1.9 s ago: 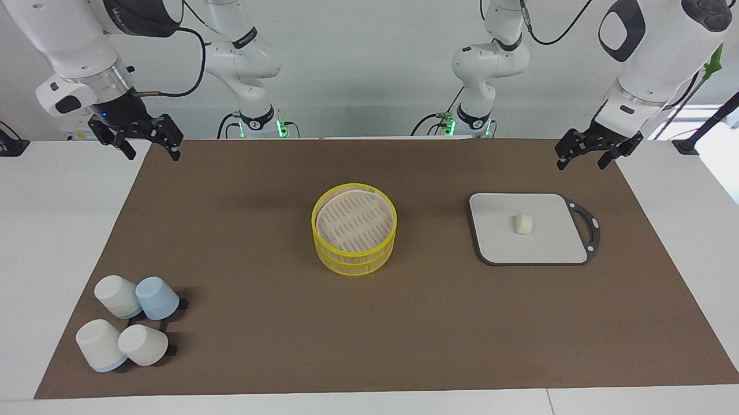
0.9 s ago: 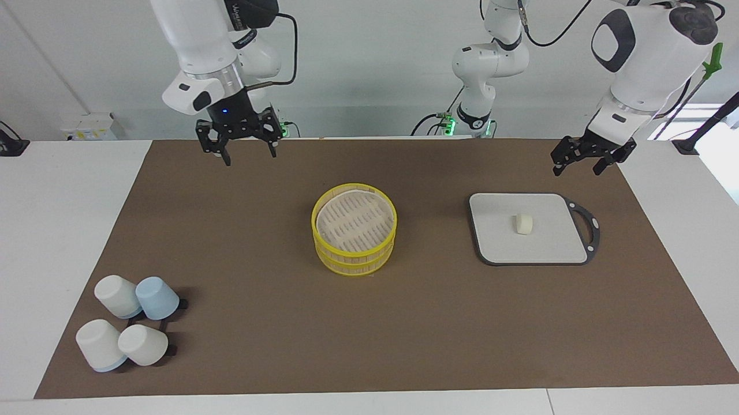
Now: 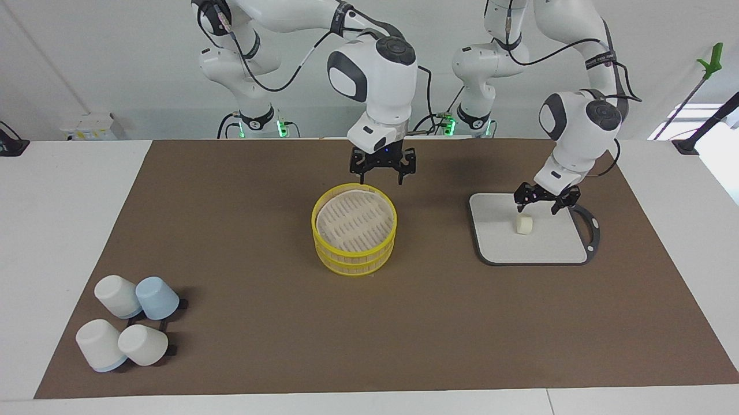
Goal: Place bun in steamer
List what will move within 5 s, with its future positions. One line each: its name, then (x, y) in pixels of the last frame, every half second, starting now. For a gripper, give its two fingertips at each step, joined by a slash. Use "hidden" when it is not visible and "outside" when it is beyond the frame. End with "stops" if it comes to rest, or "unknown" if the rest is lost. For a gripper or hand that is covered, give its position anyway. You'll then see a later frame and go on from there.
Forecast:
yellow-rimmed steamer lid: (354, 224) (354, 224) (354, 224) (354, 224) (354, 224) (351, 222) (322, 219) (248, 226) (180, 236) (184, 233) (186, 233)
small white bun: (524, 224) (524, 224) (524, 224) (526, 225) (527, 226) (523, 222) (509, 213) (463, 203) (397, 204) (368, 228) (362, 237)
robot's left gripper: (520, 211)/(551, 213) (513, 221)/(543, 224) (513, 223)/(540, 226) (520, 226)/(531, 227) (523, 227)/(531, 227) (522, 223)/(530, 223) (507, 212)/(515, 212) (462, 203)/(470, 203) (390, 206)/(398, 206) (362, 230)/(370, 229) (358, 239)/(372, 238)
robot's right gripper: (362, 184)/(397, 185) (370, 203)/(403, 201) (376, 209)/(404, 207) (379, 212)/(403, 209) (383, 214)/(399, 211) (389, 215)/(393, 214) (371, 212)/(374, 212) (300, 215)/(304, 215) (231, 223)/(235, 222) (235, 220)/(238, 218) (236, 219)/(240, 218)

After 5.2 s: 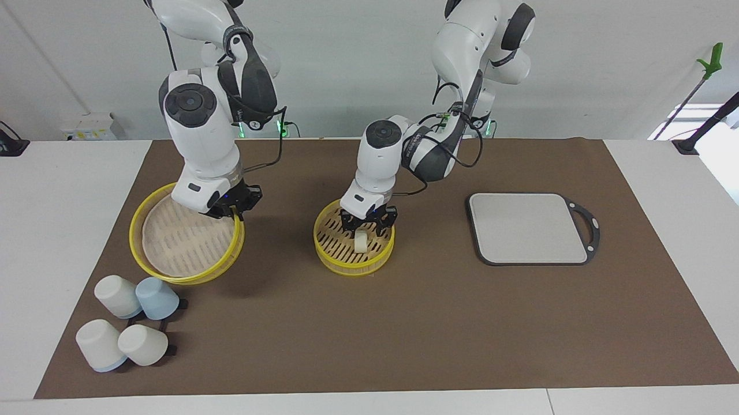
yellow-rimmed steamer lid: (187, 233) (202, 243) (249, 237) (313, 222) (344, 219) (351, 227) (354, 226) stops
robot's left gripper: (353, 237)/(376, 235) (362, 232)/(395, 227) (453, 207)/(489, 201) (548, 180)/(585, 176) (547, 179)/(584, 175) (551, 178)/(587, 174) (552, 173)/(588, 171) (551, 171)/(588, 168) (548, 166)/(585, 164) stops
robot's right gripper: (237, 219)/(240, 218) (250, 229)/(253, 228) (301, 223)/(304, 222) (357, 208)/(361, 207) (383, 211)/(386, 210) (392, 218)/(396, 218) stops

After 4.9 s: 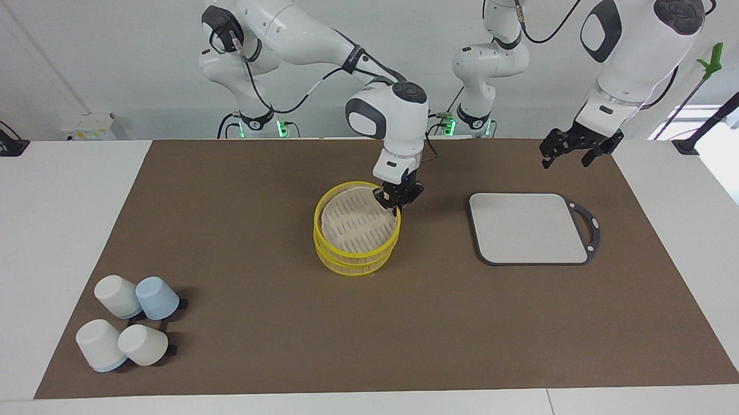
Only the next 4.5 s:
robot's right gripper: (395, 215)/(398, 215) (394, 215)/(397, 215) (392, 216)/(395, 216) (391, 216)/(394, 216) (390, 217)/(395, 216) (373, 218)/(402, 213) (306, 219)/(343, 221) (202, 202)/(242, 202) (187, 190)/(225, 191) (181, 178)/(220, 174)

